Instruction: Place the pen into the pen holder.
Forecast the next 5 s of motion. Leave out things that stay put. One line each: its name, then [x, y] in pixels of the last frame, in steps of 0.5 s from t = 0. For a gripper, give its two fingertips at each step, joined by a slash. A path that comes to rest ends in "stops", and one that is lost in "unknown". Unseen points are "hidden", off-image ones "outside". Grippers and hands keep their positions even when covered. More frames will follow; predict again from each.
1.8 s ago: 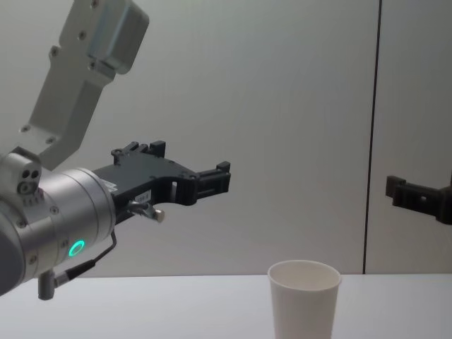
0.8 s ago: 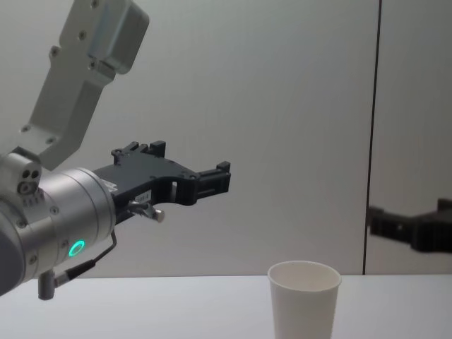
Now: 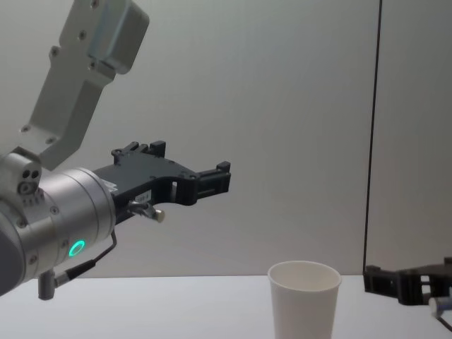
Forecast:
black marker with red ends: hidden hidden hidden hidden hidden hidden hidden hidden hidden [390, 328] [381, 291]
right gripper: [371, 274]/[449, 266] [368, 287]/[445, 280] [374, 300]/[447, 293] [383, 320]/[451, 313] [391, 338]/[451, 335] outside outside outside outside [397, 338]/[414, 338] [380, 294]/[398, 292]

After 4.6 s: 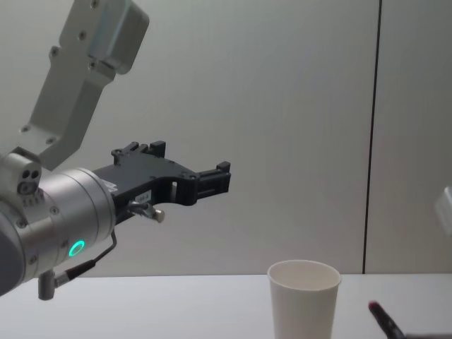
black marker with red ends: [390, 328] [379, 281] [363, 230] [343, 200] [328, 188] [310, 187] [295, 189] [295, 205] [295, 219] [290, 262] [285, 296]
right gripper: [397, 338]/[414, 338] [376, 283]/[393, 281] [352, 224]/[370, 220] [333, 194]/[350, 190] [318, 182]/[335, 178] [300, 182]/[317, 178] [286, 186]/[302, 181] [287, 201]/[302, 196] [287, 215]/[302, 210] [278, 220]/[312, 209] [271, 222]/[321, 207]

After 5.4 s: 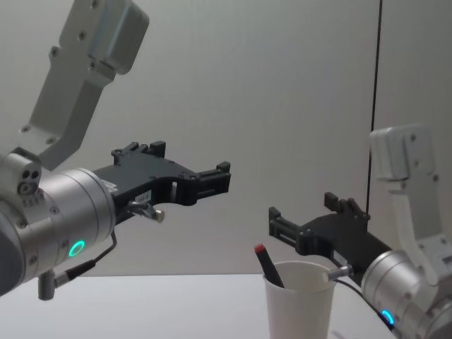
left gripper: [160, 148]/[225, 168] [160, 148]/[225, 168] [160, 148]/[225, 168] [160, 148]/[225, 168] [156, 153]/[221, 172] [150, 162]/[216, 180] [144, 171]/[210, 187] [148, 217]/[214, 229] [154, 273]/[219, 280] [175, 328]/[238, 331] outside
right gripper: [273, 214]/[330, 200] [315, 203]/[377, 193] [357, 193]/[424, 187] [400, 197]/[448, 196] [422, 204]/[451, 205] [430, 207]/[451, 208] [438, 209]/[451, 211] stops

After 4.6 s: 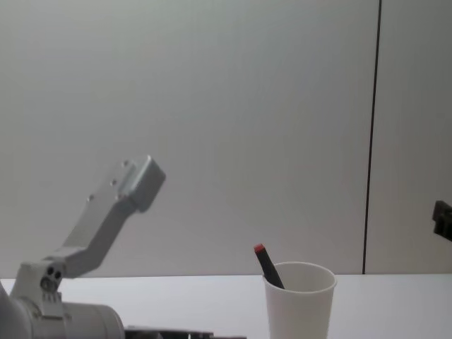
black and clear retractable pen: hidden hidden hidden hidden hidden hidden hidden hidden [167, 282] [172, 214] [191, 155]
left gripper: [178, 338]/[241, 338] outside outside outside outside outside outside outside [138, 302]/[153, 309] [140, 239]/[155, 245] [156, 183]/[171, 191]

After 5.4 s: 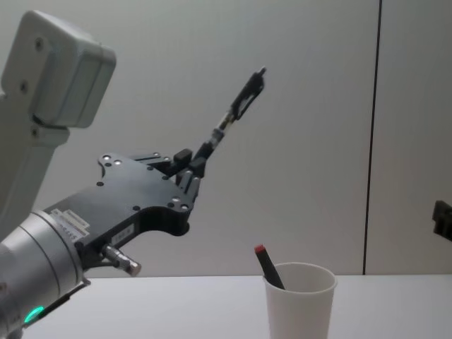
black and clear retractable pen: [225, 126] [257, 125] [273, 129] [265, 138] [260, 141] stops
left gripper: [186, 155]/[201, 165] [215, 160]/[229, 172] [230, 166]/[244, 180] [223, 176]/[237, 189] [220, 177]/[233, 190] stops
right gripper: [439, 210]/[451, 212] [439, 210]/[451, 212] [439, 210]/[451, 212] [439, 210]/[451, 212] [423, 212]/[451, 212] [389, 211]/[445, 206] [351, 193]/[416, 191] [316, 167]/[375, 172] [292, 146]/[351, 154] [282, 119]/[338, 130] [271, 100]/[323, 112]

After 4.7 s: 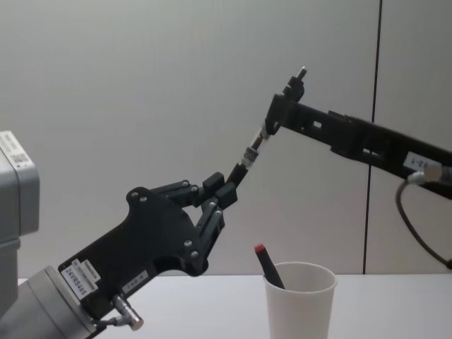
black and clear retractable pen: [258, 142] [258, 142] [257, 141] [255, 140] [259, 137] [265, 133] [274, 129] [297, 123] [333, 127] [357, 160] [346, 189]
left gripper: [218, 179]/[232, 191] [218, 179]/[232, 191] [218, 178]/[232, 191] [218, 178]/[232, 191] [214, 174]/[238, 195] [207, 168]/[248, 202] [201, 163]/[257, 208] stops
right gripper: [278, 109]/[333, 120] [266, 95]/[316, 107] [267, 95]/[303, 103] [268, 96]/[289, 98] [270, 93]/[285, 94] [273, 88]/[288, 89] [279, 83]/[294, 85] [299, 81]/[317, 81] [331, 89]/[351, 89] [350, 125]/[370, 124] [338, 156]/[357, 155]

